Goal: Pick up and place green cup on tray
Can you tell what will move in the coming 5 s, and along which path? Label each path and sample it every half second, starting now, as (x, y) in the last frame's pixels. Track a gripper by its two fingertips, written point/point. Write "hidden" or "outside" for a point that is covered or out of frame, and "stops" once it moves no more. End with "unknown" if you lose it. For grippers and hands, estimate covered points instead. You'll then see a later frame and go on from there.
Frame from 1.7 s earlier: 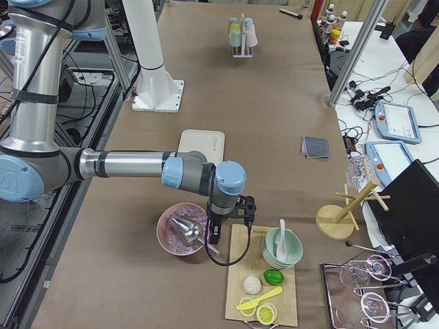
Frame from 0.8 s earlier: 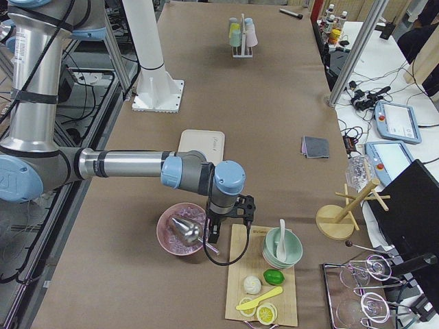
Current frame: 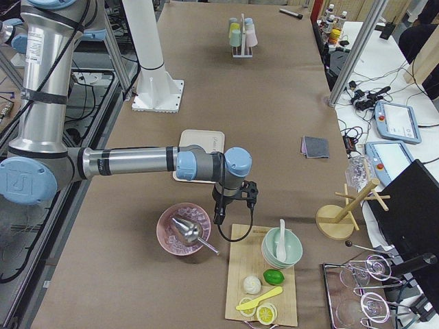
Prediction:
robot's left gripper: outside outside outside outside outside (240, 2)/(241, 8) (231, 12)/(233, 18) (227, 20)/(227, 27) (222, 28)/(218, 37) (215, 35)/(209, 45) (220, 31)/(211, 41)
robot's right gripper: (218, 200)/(216, 222) (220, 188)/(217, 208) (216, 174)/(211, 192) (206, 171)/(204, 189) (199, 174)/(198, 191) (202, 167)/(201, 183) (201, 168)/(199, 183) (199, 173)/(197, 185) (197, 178)/(196, 186) stops

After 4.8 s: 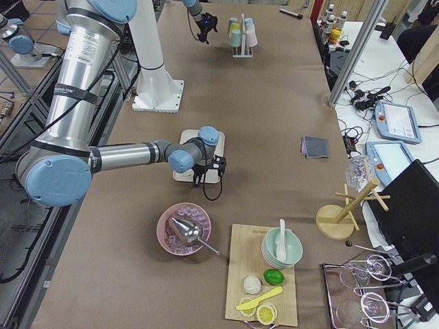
cream tray: (200, 156) (200, 156) (200, 156) (200, 156) (200, 157) (200, 157) (201, 155) (203, 153) (205, 148) (207, 143) (212, 131)
robot's left gripper: (217, 33)/(209, 44) (224, 28)/(214, 37) (226, 33)/(217, 36) (226, 38)/(219, 36) (227, 40)/(221, 35) (229, 43)/(224, 37) (230, 42)/(226, 35) (232, 43)/(228, 35) (235, 42)/(231, 34) (238, 44)/(234, 37) (239, 46)/(234, 38)
robot's right gripper: (196, 181)/(195, 187) (197, 181)/(196, 188) (197, 182)/(196, 187) (197, 183)/(196, 186) (197, 184)/(196, 185) (197, 184)/(197, 185) (197, 182)/(197, 183) (199, 178)/(199, 179) (201, 170)/(201, 171) (201, 165)/(201, 166) (203, 158)/(203, 159)

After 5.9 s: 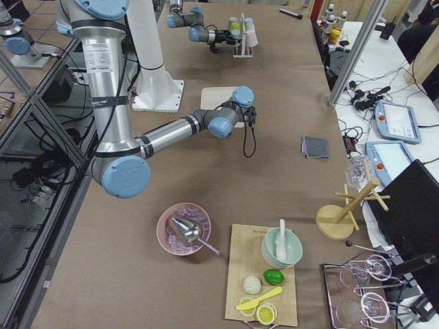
cream tray: (222, 107) (224, 98) (225, 89) (226, 82) (225, 83) (224, 90) stops
green cup: (235, 37) (235, 37) (235, 37) (235, 36) (235, 36) (236, 33) (238, 28) (238, 24) (239, 21) (239, 24) (239, 30)
robot's left gripper: (241, 41)/(236, 35) (240, 43)/(236, 37) (240, 44)/(236, 37) (241, 43)/(237, 37) (241, 43)/(237, 37) (242, 39)/(238, 34) (243, 35)/(239, 30) (244, 31)/(240, 26) (244, 28)/(240, 23) (245, 28)/(241, 24) (246, 33)/(242, 36)
robot's right gripper: (223, 128)/(223, 129) (223, 113)/(223, 114) (225, 103)/(225, 104) (225, 99)/(225, 100) (224, 100)/(224, 101) (227, 97)/(226, 106) (231, 96)/(230, 111) (229, 110)/(228, 126) (228, 124)/(230, 141) (235, 139)/(240, 157) (235, 160)/(240, 179)

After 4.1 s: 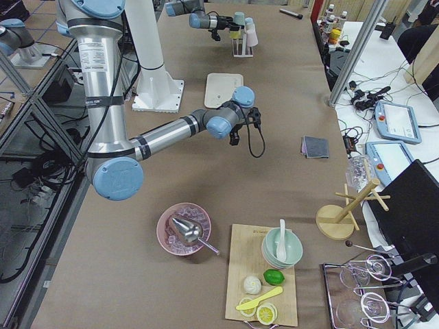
green cup: (239, 20) (239, 25) (239, 31) (236, 43) (235, 51) (234, 59) (233, 65) (232, 70) (231, 74) (232, 78) (232, 80)
robot's left gripper: (244, 28)/(240, 22) (245, 29)/(241, 26) (246, 34)/(242, 39) (242, 40)/(239, 50) (242, 50)/(238, 61) (240, 60)/(237, 69) (237, 64)/(234, 71) (237, 69)/(234, 77) (237, 74)/(234, 82) stops
robot's right gripper: (229, 127)/(232, 143) (236, 144)/(242, 161) (234, 164)/(238, 183) (225, 181)/(229, 202) (220, 195)/(223, 216) (220, 200)/(222, 222) (220, 203)/(221, 226) (220, 206)/(220, 230) (221, 208)/(220, 232) stops

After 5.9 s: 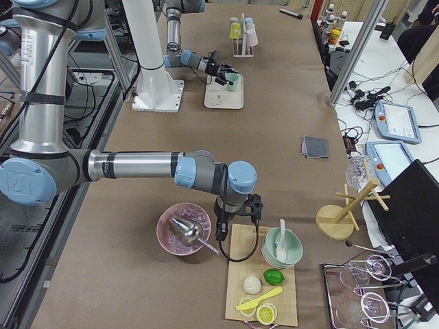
robot's left gripper: (237, 74)/(233, 84) (238, 71)/(235, 81) (240, 64)/(235, 74) (241, 57)/(236, 66) (250, 49)/(244, 57) (268, 35)/(262, 43) (279, 19)/(274, 27) (279, 5)/(278, 11) outside outside outside

